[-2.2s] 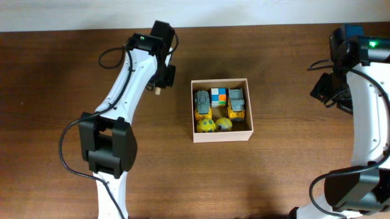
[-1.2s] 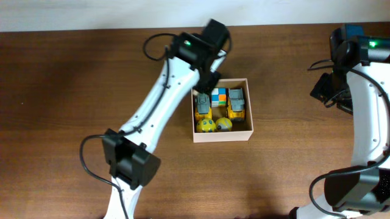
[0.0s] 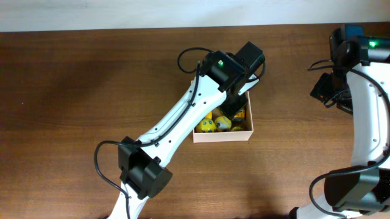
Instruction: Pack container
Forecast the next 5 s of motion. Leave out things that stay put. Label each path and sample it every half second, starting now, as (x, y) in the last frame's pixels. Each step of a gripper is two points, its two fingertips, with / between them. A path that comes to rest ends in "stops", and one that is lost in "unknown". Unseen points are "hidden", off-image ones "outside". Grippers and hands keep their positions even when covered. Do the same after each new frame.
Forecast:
robot's left gripper: (218, 99)/(232, 112) (202, 88)/(227, 107) (148, 79)/(178, 81) (125, 82)/(157, 81) (125, 82)/(156, 81) (130, 42)/(161, 38) outside (71, 21)/(112, 13) (83, 86)/(119, 81) (94, 128)/(125, 124) (102, 141)/(132, 138)

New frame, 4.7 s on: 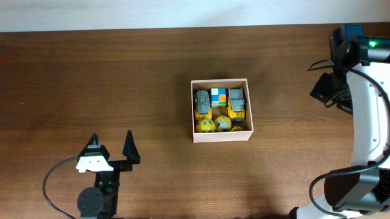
robot's left gripper: (97, 134)/(128, 131) (102, 140)/(133, 138) stops
robot's right gripper: (324, 100)/(358, 116) (324, 100)/(358, 116) (324, 100)/(358, 116) (324, 100)/(358, 116) (321, 96)/(357, 114) (324, 107)/(366, 128) (290, 116)/(327, 119) (275, 129)/(308, 128) (273, 132)/(303, 132) (266, 137)/(297, 133) (268, 137)/(300, 132)

